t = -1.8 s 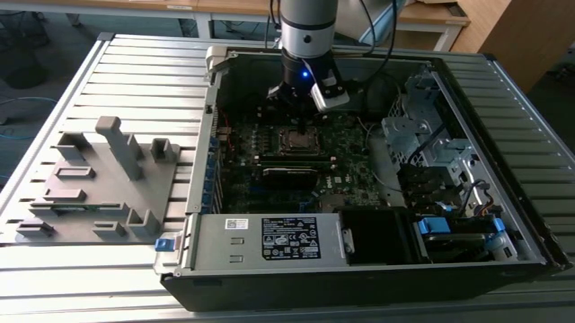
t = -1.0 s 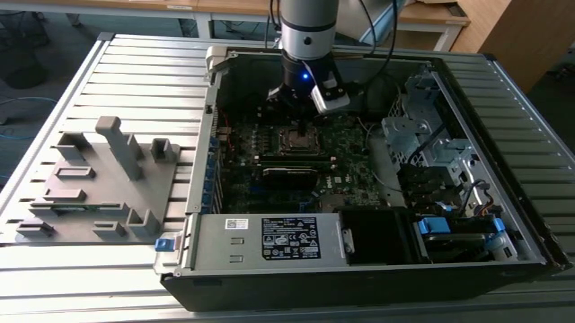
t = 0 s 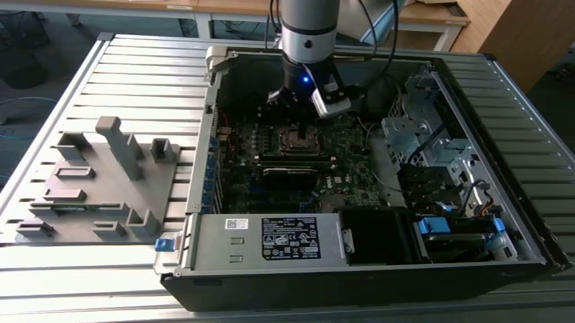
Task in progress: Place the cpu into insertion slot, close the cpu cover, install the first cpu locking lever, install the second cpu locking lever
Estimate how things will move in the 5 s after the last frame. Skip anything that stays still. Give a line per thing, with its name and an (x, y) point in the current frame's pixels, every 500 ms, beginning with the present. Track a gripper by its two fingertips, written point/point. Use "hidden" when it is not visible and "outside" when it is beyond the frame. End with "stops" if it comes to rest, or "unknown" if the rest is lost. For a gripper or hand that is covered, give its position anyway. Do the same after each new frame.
gripper: (304, 137)/(303, 137) (304, 138)/(304, 138) (304, 140)/(304, 140) (304, 142)/(304, 142) (304, 143)/(304, 143) (304, 144)/(304, 144) (302, 144)/(302, 144) (300, 144)/(300, 144) (299, 145)/(299, 145) stops

